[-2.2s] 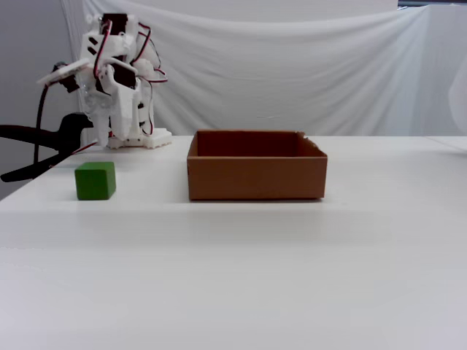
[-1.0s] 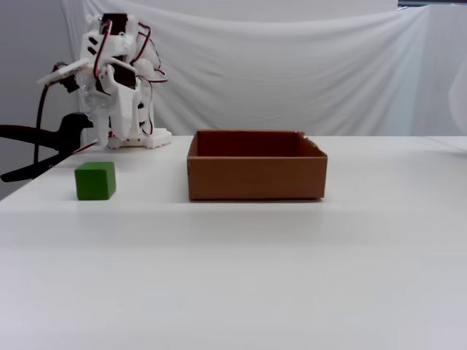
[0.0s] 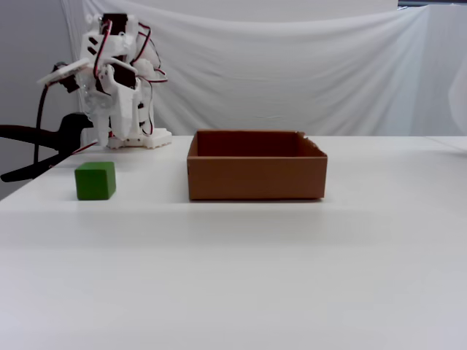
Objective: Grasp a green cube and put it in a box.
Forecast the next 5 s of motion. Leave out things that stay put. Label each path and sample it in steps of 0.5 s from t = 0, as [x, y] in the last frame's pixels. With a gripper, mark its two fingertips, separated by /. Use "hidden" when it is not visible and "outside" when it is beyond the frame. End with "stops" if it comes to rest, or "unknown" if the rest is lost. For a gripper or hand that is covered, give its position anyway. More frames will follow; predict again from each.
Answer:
white robot gripper: [104, 146]/[123, 139] [104, 146]/[123, 139] [104, 146]/[123, 139] [104, 146]/[123, 139] [104, 146]/[123, 139] [99, 140]/[118, 135] [95, 135]/[113, 131] [91, 129]/[108, 128] [72, 139]/[98, 137] [69, 155]/[106, 154] [71, 167]/[112, 167]

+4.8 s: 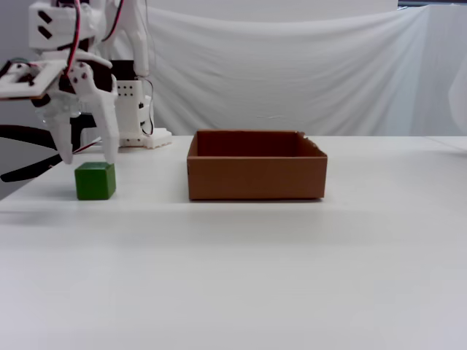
green cube: [96, 181] [96, 181] [96, 181] [95, 181] [96, 173] [123, 146] [188, 124] [236, 133] [245, 153] [247, 160] [247, 162]
white robot gripper: [69, 163]/[111, 163] [74, 173]/[115, 174] [80, 183]/[118, 184] [79, 183]/[113, 184] [81, 175]/[115, 176] [107, 149]/[142, 148] [173, 129]/[208, 124] [221, 138]/[255, 134] [229, 158]/[264, 155] [222, 157]/[258, 154] [185, 138]/[219, 134]

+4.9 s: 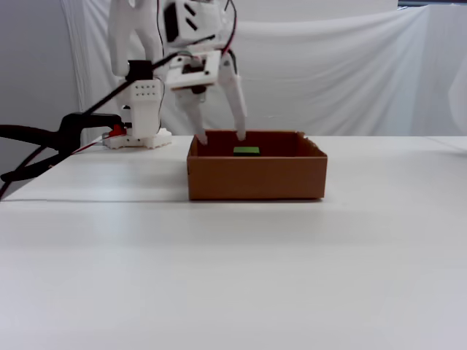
white robot gripper: [205, 144]/[242, 140] [104, 113]/[128, 109] [107, 141]/[123, 132] [107, 143]/[123, 133] stops

